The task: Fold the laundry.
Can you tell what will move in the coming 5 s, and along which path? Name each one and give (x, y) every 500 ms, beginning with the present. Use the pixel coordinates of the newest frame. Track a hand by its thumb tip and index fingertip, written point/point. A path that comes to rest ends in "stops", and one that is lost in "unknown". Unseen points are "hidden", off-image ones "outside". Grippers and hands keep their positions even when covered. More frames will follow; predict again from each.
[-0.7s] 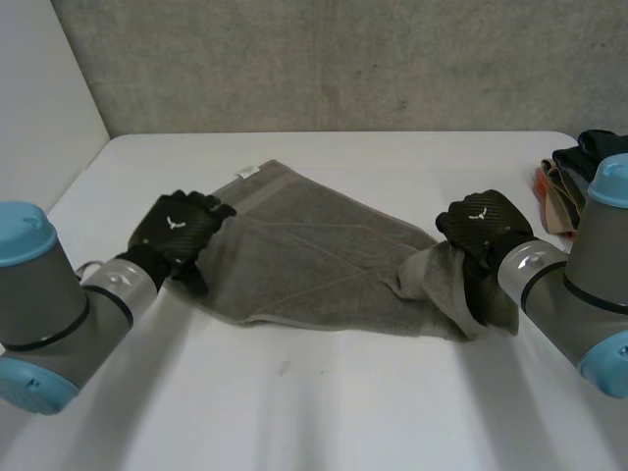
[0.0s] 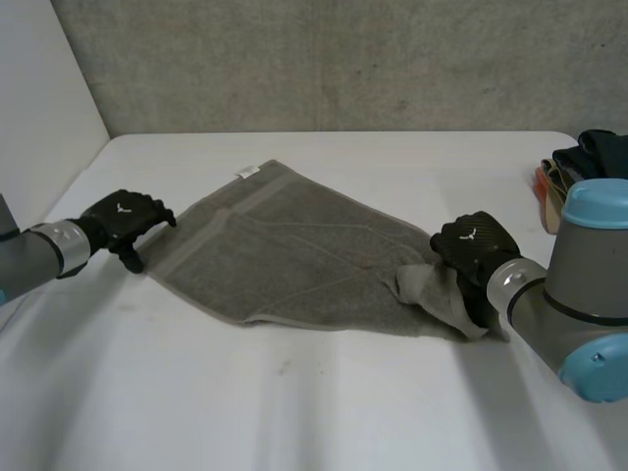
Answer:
gray towel: (317, 261) (320, 257) (323, 253) (332, 260) (344, 275) (341, 275) (329, 256) (318, 237) (306, 219) (316, 246) (325, 272)
left robot hand: (138, 269)/(174, 224) (139, 243)/(162, 213) (140, 217)/(151, 202) (148, 224)/(151, 215) (160, 254)/(159, 243) (161, 243)/(158, 235) (146, 214)/(146, 205) (130, 184)/(133, 175) (115, 155)/(121, 145) (116, 243)/(123, 231) (117, 332)/(125, 317)
right robot hand: (468, 287)/(443, 257) (468, 281)/(446, 254) (467, 274)/(450, 251) (484, 250)/(467, 211) (511, 215)/(494, 148) (474, 326)/(449, 284) (488, 269)/(467, 235) (502, 212)/(485, 186) (516, 155)/(502, 137) (530, 231)/(511, 214) (543, 307)/(519, 290)

